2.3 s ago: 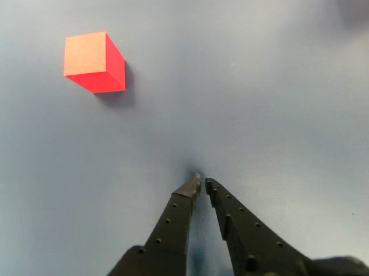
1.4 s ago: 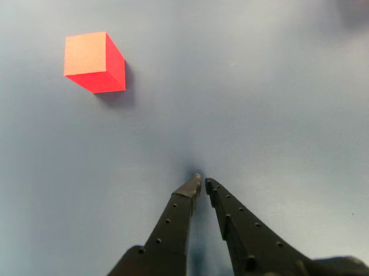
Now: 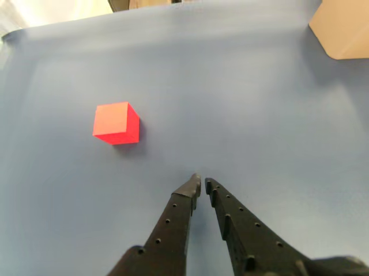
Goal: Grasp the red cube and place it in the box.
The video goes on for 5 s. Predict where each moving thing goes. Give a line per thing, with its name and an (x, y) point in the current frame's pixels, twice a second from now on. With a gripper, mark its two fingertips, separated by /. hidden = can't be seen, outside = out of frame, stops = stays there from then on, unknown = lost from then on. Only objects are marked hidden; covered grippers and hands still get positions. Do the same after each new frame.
red cube: (116, 124) (128, 145) (138, 151) (156, 138) (169, 130) (174, 130) (179, 130) (183, 138) (184, 151) (178, 163) (178, 170)
black robot gripper: (197, 175)/(208, 179) (197, 175)/(208, 179) (196, 175)/(208, 179) (193, 174)/(208, 179) (178, 174)/(208, 179) (158, 175)/(208, 179) (137, 175)/(208, 179) (126, 176)/(208, 179) (122, 177)/(208, 179) stops

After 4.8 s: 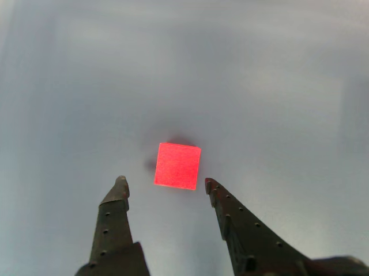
red cube: (178, 166) (178, 177) (178, 184) (181, 185) (185, 184) stops
black robot gripper: (122, 177)/(208, 179) (122, 177)/(208, 179) (123, 177)/(208, 179) (137, 175)/(208, 179) (158, 172)/(208, 179) stops

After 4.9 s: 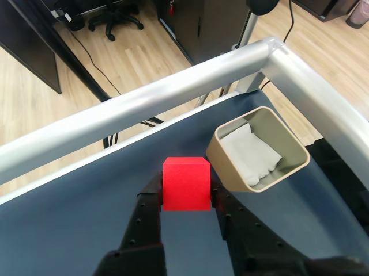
red cube: (187, 183) (187, 183) (187, 183) (187, 183) (187, 183) (187, 183) (187, 183) (188, 186) (202, 186) (207, 179) (214, 170)
black robot gripper: (160, 171)/(209, 179) (160, 171)/(209, 179) (160, 171)/(209, 179) (160, 171)/(209, 179) (160, 171)/(209, 179) (160, 171)/(209, 179) (160, 171)/(209, 179) (147, 174)/(208, 179) (112, 181)/(208, 179) (120, 180)/(208, 179) (170, 173)/(208, 179)

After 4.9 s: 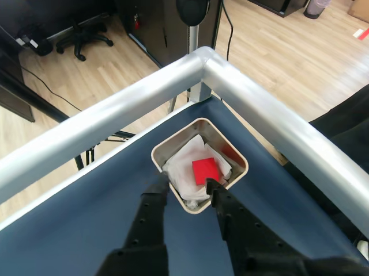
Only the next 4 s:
red cube: (206, 171) (247, 164) (295, 158) (338, 155) hidden hidden hidden hidden hidden
black robot gripper: (165, 172)/(208, 179) (188, 174)/(208, 179) (198, 175)/(208, 179) stops

